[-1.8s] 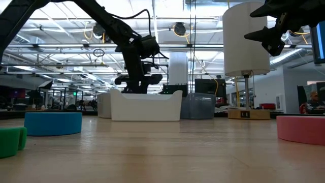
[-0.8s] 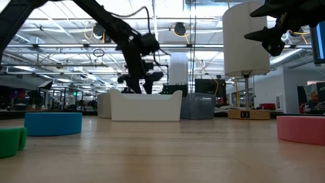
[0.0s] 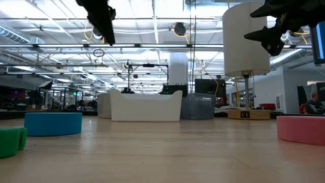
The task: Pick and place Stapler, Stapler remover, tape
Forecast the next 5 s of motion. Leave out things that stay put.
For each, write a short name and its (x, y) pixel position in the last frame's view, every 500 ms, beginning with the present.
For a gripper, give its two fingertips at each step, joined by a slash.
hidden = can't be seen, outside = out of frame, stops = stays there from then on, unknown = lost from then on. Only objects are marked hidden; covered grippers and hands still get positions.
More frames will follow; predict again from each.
green tape dispenser: (10, 142) (10, 142) (10, 142) (10, 142) (10, 142) (10, 142) (10, 142) (55, 85) (135, 34) hidden hidden
robot's left gripper: (115, 44)/(112, 37) (70, 65)/(57, 39) (14, 91)/outside outside (17, 122)/outside (23, 133)/outside (13, 166)/outside (68, 95)/(66, 92) (141, 37)/(143, 36) (145, 76)/(147, 77) (145, 98)/(148, 98)
robot's right gripper: (249, 23)/(244, 42) (249, 23)/(244, 42) (249, 23)/(244, 42) (249, 23)/(244, 42) (250, 26)/(245, 44) (250, 27)/(245, 45) (251, 29)/(246, 47) (251, 29)/(246, 47) (251, 29)/(246, 47) (250, 29)/(246, 47) (247, 31)/(244, 48)

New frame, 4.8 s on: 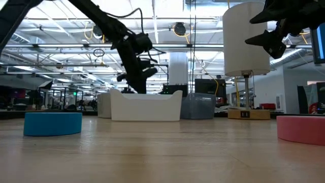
robot's left gripper: (144, 94)/(146, 93) (143, 99)/(146, 99) (143, 99)/(146, 99) (141, 94)/(148, 93) (130, 52)/(134, 45) (30, 24)/(31, 10) outside outside outside outside outside
robot's right gripper: (248, 29)/(245, 47) (247, 31)/(244, 48) (247, 30)/(244, 48) (247, 30)/(244, 48) (248, 31)/(245, 48) (248, 32)/(245, 49) (248, 32)/(245, 49) (248, 32)/(245, 49) (248, 32)/(244, 49) (248, 32)/(244, 49) (240, 6)/(235, 26)

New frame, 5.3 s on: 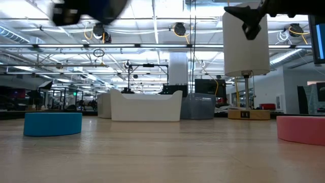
dark blue tape roll: (108, 5) (162, 6) (174, 7) (176, 11) (180, 18) (182, 21) (184, 36) (187, 53) (187, 84) (192, 98) (192, 103)
robot's left gripper: (111, 23)/(112, 20) (170, 16)/(172, 14) (172, 17)/(173, 15) (173, 20)/(174, 17) (178, 29)/(179, 27) (178, 33)/(180, 29) (152, 54)/(162, 37) (113, 68)/(123, 58) (96, 72)/(103, 64) (92, 72)/(99, 65) (93, 72)/(99, 64)
robot's right gripper: outside/(223, 14) outside/(206, 12) outside/(191, 17) outside/(178, 20) (176, 3)/(175, 20) (176, 12)/(176, 15) (176, 36)/(177, 39) (179, 56)/(180, 56) (181, 88)/(183, 88) (185, 102)/(187, 102) (187, 105)/(190, 104)

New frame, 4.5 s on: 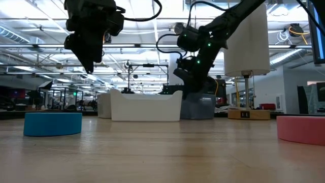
dark blue tape roll: (192, 98) (192, 103) (193, 107) (192, 114) stops
light blue tape roll: (53, 124) (53, 124) (53, 124) (53, 124) (53, 124) (53, 124) (53, 124) (50, 124) (72, 100) (111, 61) (150, 21)
robot's left gripper: (92, 72)/(99, 65) (93, 72)/(99, 64) (90, 71)/(94, 62) (82, 68)/(86, 58) (78, 60)/(76, 46) (67, 89)/(69, 81) (56, 109)/(65, 108) (32, 139)/(37, 145) (92, 91)/(94, 89) (162, 16)/(164, 13) (166, 16)/(167, 14)
robot's right gripper: (185, 102)/(187, 102) (187, 105)/(190, 104) (187, 105)/(191, 105) (185, 102)/(190, 102) (182, 63)/(185, 67) (186, 30)/(188, 35) (189, 27)/(190, 33) (190, 29)/(192, 35) (191, 30)/(192, 36) (180, 12)/(178, 22) (176, 6)/(174, 15)

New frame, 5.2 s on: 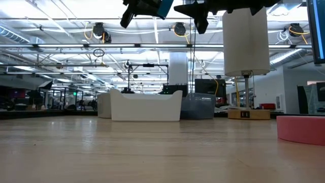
light blue tape roll: (166, 6) (165, 8) (168, 8) (171, 7) (177, 21) (180, 36) (173, 47) (173, 76) (181, 95) (183, 104) (184, 107)
robot's left gripper: (166, 15)/(168, 12) (165, 20)/(166, 18) (169, 16)/(170, 13) (172, 15)/(173, 12) (171, 24)/(174, 18) (130, 50)/(139, 41) (106, 60)/(115, 56) (96, 60)/(103, 59) (97, 60)/(104, 60) (98, 60)/(105, 59) (100, 60)/(107, 59)
robot's right gripper: (174, 3)/(173, 13) outside/(172, 16) outside/(171, 13) outside/(168, 11) (170, 9)/(169, 12) (176, 43)/(177, 44) (164, 50)/(166, 50) (167, 84)/(168, 83) (174, 99)/(176, 98) (177, 104)/(179, 104) (176, 103)/(179, 103)

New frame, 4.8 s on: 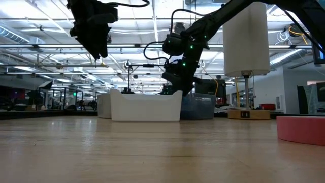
pink tape roll: (306, 130) (306, 130) (306, 130) (306, 130) (306, 130) (306, 130) (306, 130) (306, 130) (306, 130) (305, 126) (304, 119)
robot's left gripper: (100, 60)/(107, 59) (100, 60)/(107, 59) (100, 60)/(107, 59) (100, 59)/(107, 58) (101, 53)/(108, 49) (108, 40)/(115, 32) (108, 59)/(116, 48) (101, 67)/(105, 56) (84, 61)/(83, 48) (79, 62)/(76, 49) (79, 61)/(74, 48)
robot's right gripper: (176, 104)/(179, 103) (175, 103)/(179, 103) (172, 96)/(177, 96) (199, 57)/(200, 63) (262, 45)/(254, 58) (310, 69)/(291, 82) (301, 95)/(284, 105) (282, 97)/(272, 106) (293, 104)/(288, 112) (315, 155)/(311, 157) (231, 93)/(233, 96)

